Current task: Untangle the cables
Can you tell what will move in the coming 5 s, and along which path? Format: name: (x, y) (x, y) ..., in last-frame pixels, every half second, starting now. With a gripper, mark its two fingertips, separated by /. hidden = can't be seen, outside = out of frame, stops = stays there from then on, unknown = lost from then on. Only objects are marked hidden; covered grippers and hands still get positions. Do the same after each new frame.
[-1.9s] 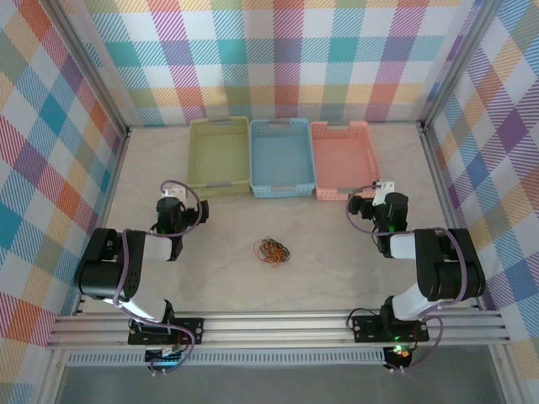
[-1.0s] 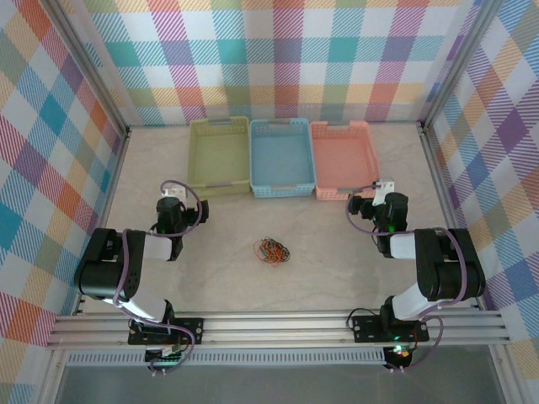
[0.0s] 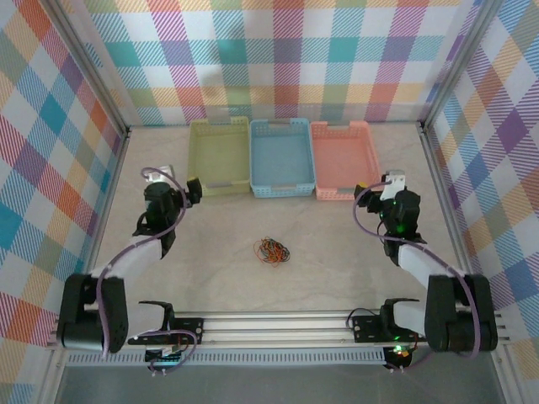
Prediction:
black cable: (276, 251) (276, 251) (276, 251) (276, 251) (275, 251) (271, 250) (270, 249) (269, 247) (269, 245) (264, 243) (260, 244)
orange cable: (270, 252) (270, 252) (270, 252) (270, 252) (270, 252) (267, 252) (265, 251) (265, 249) (264, 248) (255, 246) (249, 248)
green cable: (275, 250) (275, 250) (275, 250) (275, 250) (273, 250) (269, 249) (268, 248) (267, 246) (266, 244) (256, 242) (250, 244)
robot's left gripper: (163, 186)/(193, 180) (175, 194)/(199, 180) (204, 218)/(225, 206) (204, 223)/(225, 212) (203, 222)/(225, 212) (214, 228)/(235, 219) (244, 243)/(260, 239) (258, 250)/(271, 249) (260, 245)/(260, 245) (247, 240)/(247, 240) (238, 244)/(238, 244)
robot's right gripper: (362, 183)/(387, 183) (355, 179)/(371, 183) (301, 238)/(311, 240) (279, 248)/(289, 247) (282, 248)/(283, 248) (280, 243)/(280, 243) (276, 245)/(277, 245) (281, 243)/(281, 243) (282, 242)/(283, 241) (286, 238)/(286, 238) (287, 237)/(287, 237)

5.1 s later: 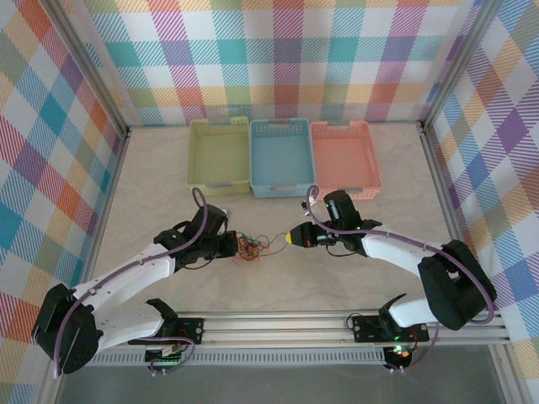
black cable: (259, 244) (255, 239) (253, 233) (249, 232) (243, 231) (248, 233) (253, 237) (254, 239) stops
orange cable: (248, 248) (240, 243) (235, 238) (226, 237) (210, 235) (198, 239) (208, 244) (212, 247) stops
green cable: (248, 244) (239, 239) (232, 233) (219, 231) (198, 231) (182, 231) (193, 239) (199, 243) (201, 245) (204, 247) (208, 248)
robot's left gripper: (234, 244)/(235, 244) (224, 239)/(225, 239) (215, 235)/(215, 235) (202, 234)/(202, 234) (180, 236)/(181, 236) (172, 237)/(173, 236) (194, 240)/(197, 239) (210, 223)/(229, 220) (253, 230)/(272, 245) (270, 233)/(283, 251) (269, 235)/(271, 237)
robot's right gripper: (287, 238)/(288, 238) (290, 235)/(290, 235) (298, 231)/(298, 231) (302, 228)/(303, 228) (310, 226)/(310, 226) (318, 226)/(318, 226) (318, 224)/(319, 224) stops

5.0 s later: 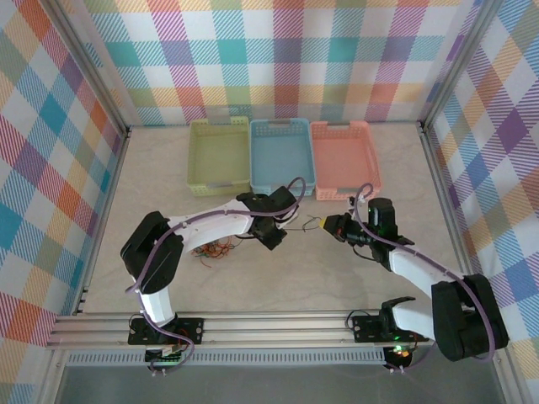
black cable: (257, 236) (275, 231) (271, 228) (268, 225) (265, 223) (265, 225) (267, 227) (272, 227) (281, 225) (293, 223) (310, 220)
orange cable: (214, 248) (217, 250) (221, 250) (226, 251) (229, 251) (229, 252) (231, 252) (236, 252) (243, 254) (250, 256) (256, 259)
green cable: (208, 248) (216, 250) (221, 251) (225, 252) (228, 253) (230, 254) (232, 255) (238, 255) (245, 256) (251, 258) (254, 260)
robot's left gripper: (269, 235)/(271, 237) (260, 238)/(262, 239) (248, 238)/(249, 238) (253, 235)/(253, 235) (261, 234)/(261, 234) (263, 237)/(263, 237) (267, 238)/(267, 239) (266, 242)/(274, 246) (269, 244)/(276, 247) stops
robot's right gripper: (321, 223)/(321, 223) (341, 215)/(342, 216) (364, 219)/(365, 219) (352, 216)/(355, 221) (301, 218)/(308, 227) (279, 209)/(284, 217) (286, 209)/(286, 209) (291, 208)/(292, 209) (301, 202)/(301, 202) (323, 193)/(323, 193) (350, 187)/(350, 188)

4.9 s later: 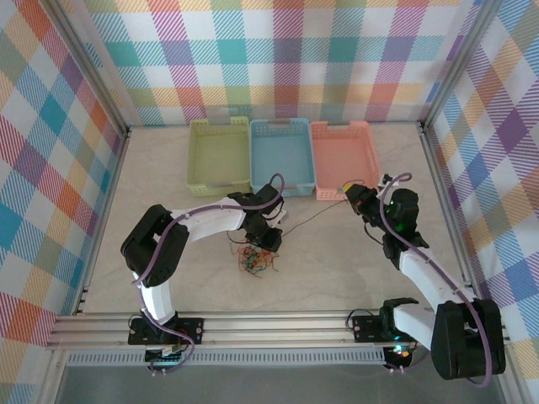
black cable: (308, 220) (319, 221) (335, 217) (369, 215) (375, 211) (353, 207) (334, 207) (312, 177) (296, 155) (283, 156) (276, 163)
robot's left gripper: (272, 247)/(275, 248) (271, 249)/(274, 250) (272, 249)/(275, 250) (272, 249)/(275, 250) (272, 249)/(276, 251) (271, 243)/(278, 246) (254, 224)/(264, 229) (228, 219)/(245, 225) (220, 217)/(239, 223) (221, 218)/(239, 223) (223, 220)/(242, 225)
robot's right gripper: (345, 187)/(345, 187) (358, 191)/(359, 191) (381, 189)/(381, 189) (392, 191)/(392, 192) (385, 186)/(385, 187) (360, 186)/(361, 187) (338, 187)/(338, 187) (313, 136)/(313, 136) (295, 102)/(295, 102) (282, 138)/(286, 142) (291, 156)/(297, 159)

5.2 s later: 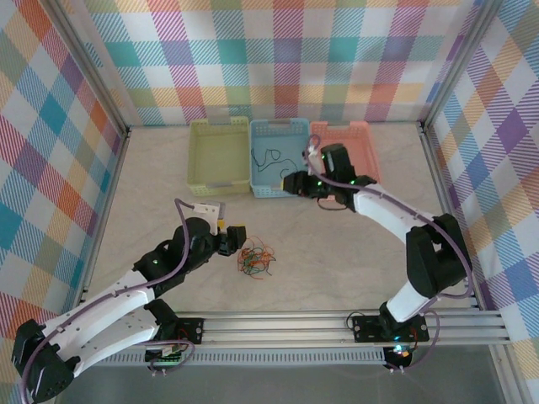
green cable: (255, 263) (255, 263) (255, 263) (254, 261) (254, 260) (254, 259) (254, 258) (256, 259) (258, 259) (260, 258) (265, 257)
robot's left gripper: (224, 223)/(242, 226) (223, 228)/(242, 230) (226, 228)/(244, 230) (228, 230)/(246, 232) (244, 229)/(260, 231) (262, 227)/(275, 228) (268, 231)/(279, 232) (272, 236)/(277, 237) (277, 238)/(283, 238) (281, 238)/(288, 238) (285, 240)/(288, 240)
robot's right gripper: (281, 185)/(287, 186) (266, 235)/(273, 236) (261, 254)/(269, 254) (265, 251)/(265, 251) (271, 233)/(272, 233) (278, 227)/(278, 227) (281, 225)/(281, 225) (287, 221)/(287, 222) (291, 216)/(292, 216) (292, 216)/(292, 216) (300, 214)/(300, 214)

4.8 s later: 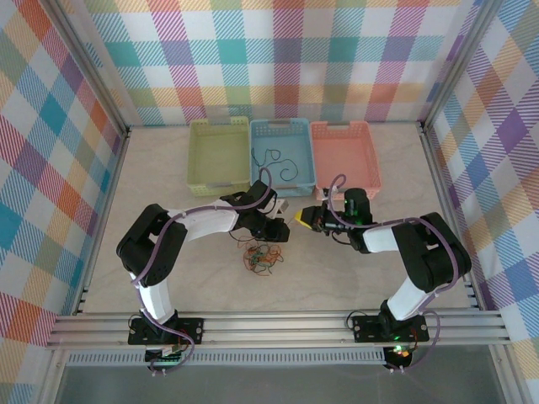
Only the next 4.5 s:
orange cable: (262, 254) (268, 252) (268, 252) (270, 250) (271, 249) (276, 244) (282, 238) (293, 232) (297, 229) (301, 223)
green cable: (264, 258) (268, 256) (269, 255) (270, 253) (271, 252) (272, 252) (274, 252) (284, 253) stops
robot's left gripper: (284, 239)/(288, 239) (286, 241)/(289, 241) (287, 240)/(292, 241) (290, 238)/(295, 238) (291, 238)/(295, 239) (292, 238)/(295, 239) stops
robot's right gripper: (296, 215)/(296, 216) (300, 211)/(301, 211) (292, 215)/(292, 215) (292, 211)/(292, 211) (296, 198)/(296, 199) (321, 185)/(321, 185) (352, 182)/(352, 183) (353, 167)/(354, 167) (355, 161)/(355, 162) (364, 143)/(364, 143)

